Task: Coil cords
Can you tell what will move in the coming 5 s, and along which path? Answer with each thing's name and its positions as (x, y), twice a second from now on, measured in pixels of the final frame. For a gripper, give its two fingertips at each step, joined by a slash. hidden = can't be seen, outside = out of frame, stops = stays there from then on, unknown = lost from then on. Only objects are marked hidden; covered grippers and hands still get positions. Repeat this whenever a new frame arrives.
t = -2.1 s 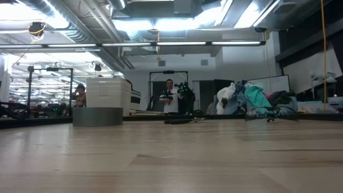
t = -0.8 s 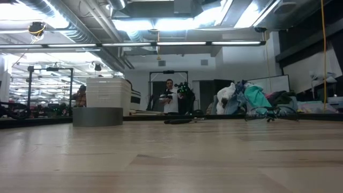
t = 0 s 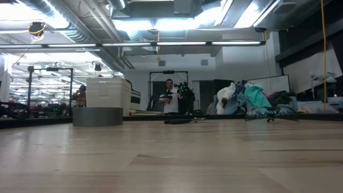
black spool with blue cord: hidden hidden hidden hidden hidden hidden hidden hidden (202, 15) (191, 54) (192, 85)
robot's left gripper: outside outside outside outside outside outside outside outside (107, 18)/outside (94, 11)/outside (108, 9)/outside
robot's right gripper: outside outside outside outside outside outside outside outside outside (201, 34)/(201, 34) (204, 61)/(204, 61)

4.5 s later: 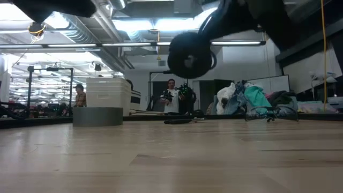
black spool with blue cord: (191, 54) (192, 85) (188, 109) (178, 122) (156, 123) (152, 124) stops
robot's left gripper: (94, 11)/outside (108, 9)/outside (105, 10)/outside (97, 26)/(90, 9) (97, 26)/(91, 9) (95, 29)/(90, 13) (96, 31)/(92, 17) outside outside outside (168, 18)/(168, 18)
robot's right gripper: (201, 34)/(201, 34) (204, 61)/(204, 61) (196, 87)/(196, 87) (189, 108)/(188, 105) (191, 113)/(183, 97) (220, 124)/(201, 100) (265, 56)/(243, 56) outside outside outside outside

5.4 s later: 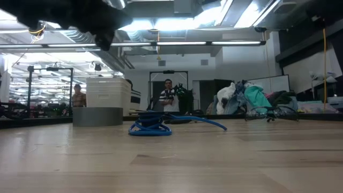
robot's left gripper: (133, 22)/(132, 22) (114, 38)/(114, 38) (106, 41)/(106, 41) (93, 55)/(93, 55) (83, 46)/(82, 46) (79, 38)/(79, 38) (78, 49)/(78, 48) (81, 57)/(81, 57) (78, 46)/(78, 46) (79, 43)/(79, 43) (82, 46)/(82, 46)
robot's right gripper: (307, 7)/(306, 7) (313, 28)/(312, 28) (323, 41)/(323, 41) (325, 44)/(325, 44) (338, 30)/(337, 30) (306, 18)/(306, 18) (282, 31)/(282, 31) (273, 45)/(273, 45) stops

